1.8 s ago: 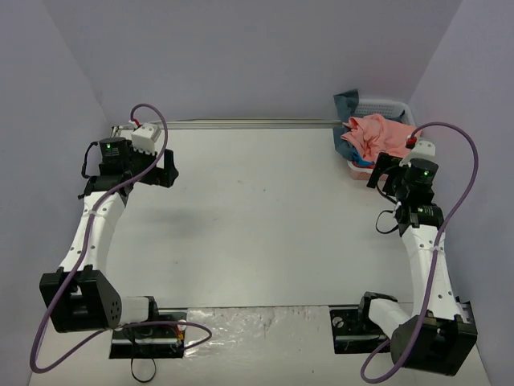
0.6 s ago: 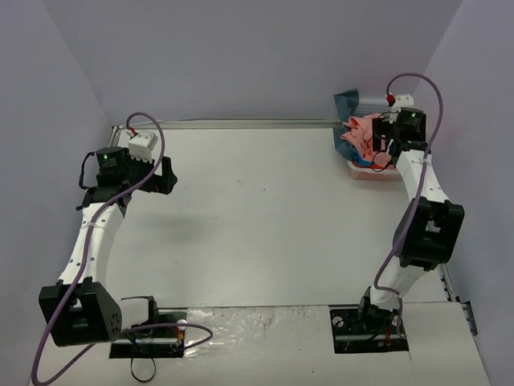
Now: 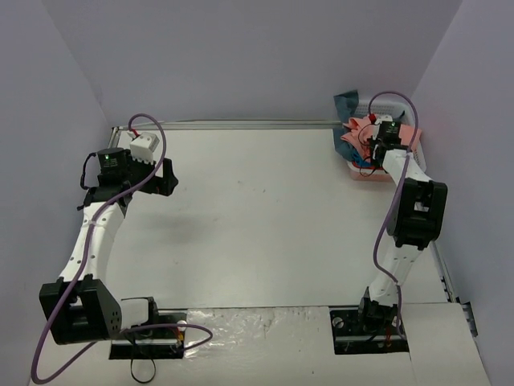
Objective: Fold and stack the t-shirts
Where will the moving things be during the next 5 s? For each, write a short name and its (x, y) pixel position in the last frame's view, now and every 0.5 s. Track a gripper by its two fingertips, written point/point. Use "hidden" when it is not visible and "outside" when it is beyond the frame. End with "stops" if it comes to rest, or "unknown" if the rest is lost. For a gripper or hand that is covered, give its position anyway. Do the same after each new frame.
salmon pink t-shirt: (381, 139) (380, 143) (381, 142) (374, 127) (327, 156) (278, 188) (235, 216) stops
robot's left gripper: (152, 174)/(177, 180) (154, 174)/(178, 180) (155, 174)/(179, 180) (154, 176)/(179, 182) (152, 177)/(176, 182) (144, 176)/(167, 180) (155, 176)/(179, 182) (161, 182)/(183, 191) (161, 189)/(183, 199) stops
robot's right gripper: (380, 160)/(380, 160) (386, 148)/(387, 148) (394, 142)/(394, 142) (403, 97)/(403, 97) (338, 99)/(338, 98) (261, 187)/(273, 164) (286, 229)/(297, 209) (286, 218)/(299, 200) (293, 208)/(299, 201) (292, 210)/(297, 203) (295, 209)/(295, 209)

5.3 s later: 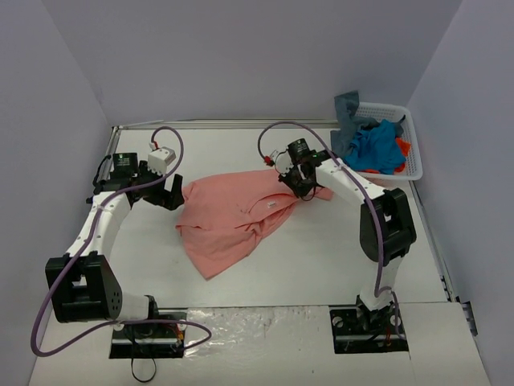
salmon pink t-shirt: (237, 214) (266, 209) (269, 210) (270, 211) (270, 211) (264, 197) (235, 191) (248, 202) (255, 207) stops
robot's left gripper: (162, 192)/(184, 201) (171, 200)/(189, 211) (193, 225)/(203, 242) (211, 249)/(215, 266) (215, 253)/(215, 253) (162, 198)/(162, 198) (110, 173)/(110, 173) (159, 220)/(159, 220) (162, 217)/(162, 217) (154, 218)/(154, 218) (151, 219)/(151, 219)
robot's right gripper: (298, 195)/(298, 195) (323, 159)/(323, 159) (323, 163)/(323, 163) (324, 166)/(324, 166) (326, 167)/(326, 167) (327, 141)/(327, 141) (340, 145)/(340, 145) (326, 198)/(338, 187) (278, 197)/(285, 184) (248, 222)/(252, 210) (249, 247)/(251, 235)

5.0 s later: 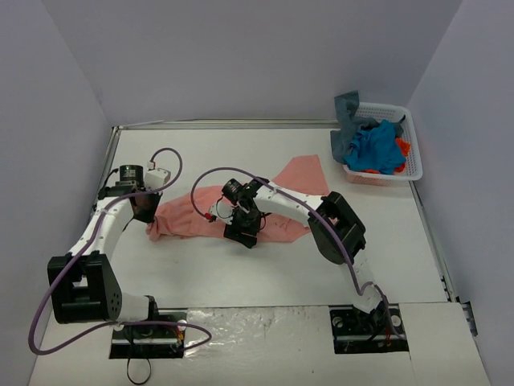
salmon pink t-shirt: (255, 207) (255, 207) (250, 201) (244, 195) (250, 202) (242, 203) (242, 203) (242, 203) (242, 203) (241, 201) (238, 195)
robot's left gripper: (151, 219)/(151, 219) (151, 219)/(151, 219) (136, 205)/(136, 205) (130, 190)/(130, 190) (139, 212)/(139, 212) (137, 215)/(137, 215) stops
robot's right gripper: (249, 246)/(251, 234) (249, 239)/(249, 239) (286, 189)/(286, 189) (327, 169)/(327, 169) (322, 191)/(322, 191) (319, 186)/(327, 180) (303, 206)/(306, 202) (297, 222)/(301, 217) (292, 227)/(296, 220) (292, 221)/(293, 219) (293, 220)/(293, 220)

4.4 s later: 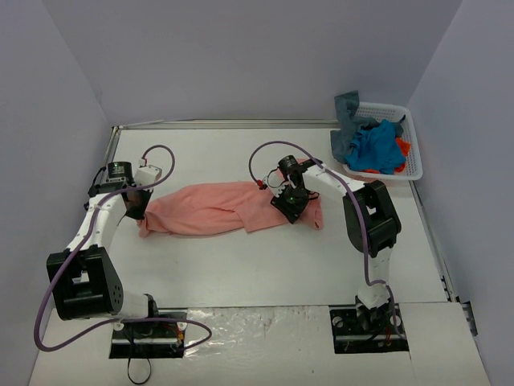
salmon pink t-shirt: (242, 203) (239, 197) (236, 191) (238, 193) (249, 207) (237, 186) (229, 155) (236, 191) (239, 209) stops
robot's left gripper: (139, 216)/(139, 216) (140, 217)/(140, 217) (138, 208)/(138, 208) (132, 162)/(132, 162) (146, 206)/(146, 206) (154, 175)/(154, 175) (120, 124)/(120, 124) (144, 235)/(162, 256) (141, 203)/(162, 220) (141, 211)/(164, 221) (143, 220)/(164, 229)
robot's right gripper: (292, 222)/(294, 218) (293, 220)/(293, 220) (308, 178)/(308, 178) (319, 146)/(319, 146) (347, 171)/(347, 171) (319, 143)/(319, 143) (360, 94)/(360, 94) (342, 225)/(358, 208) (318, 181)/(319, 180) (267, 163)/(267, 163) (268, 165)/(268, 165)

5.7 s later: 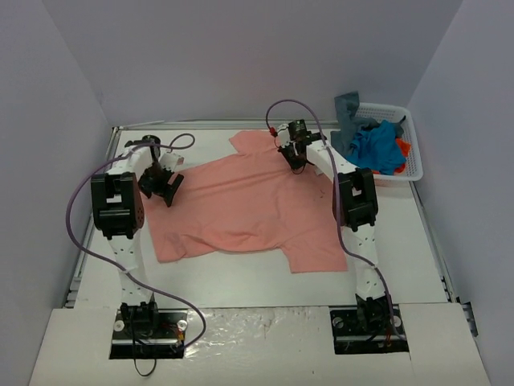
robot's left gripper: (151, 198)/(169, 205) (167, 170)/(183, 183) (164, 168)/(180, 184) (136, 188)/(157, 206) (161, 197)/(175, 215) (172, 192)/(178, 206) (173, 199)/(175, 214) (174, 209)/(174, 211) (160, 207)/(160, 209) (165, 207)/(166, 213) (177, 206)/(177, 215)
robot's right gripper: (293, 168)/(293, 168) (303, 179)/(303, 179) (305, 178)/(305, 178) (310, 186)/(321, 177) (317, 225)/(328, 213) (320, 227)/(331, 217) (322, 230)/(334, 220) (324, 229)/(335, 220) stops

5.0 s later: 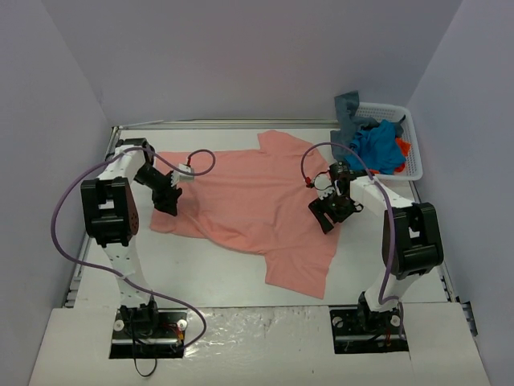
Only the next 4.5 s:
salmon pink t-shirt: (259, 206) (259, 206) (259, 205) (258, 206) (257, 204) (256, 203) (252, 199) (243, 188) stops
robot's left gripper: (177, 206)/(177, 215) (178, 218)/(178, 218) (173, 217)/(173, 217) (170, 226)/(170, 226) (169, 222)/(169, 222) (169, 219)/(169, 219) (167, 215)/(167, 215) (160, 201)/(160, 201) stops
robot's right gripper: (326, 232)/(337, 223) (326, 232)/(338, 223) (330, 231)/(342, 220) (325, 253)/(328, 244) (321, 282)/(321, 271) (315, 286)/(315, 274) (313, 267)/(317, 253) (290, 241)/(293, 227) (308, 247)/(310, 235) (309, 265)/(310, 253)

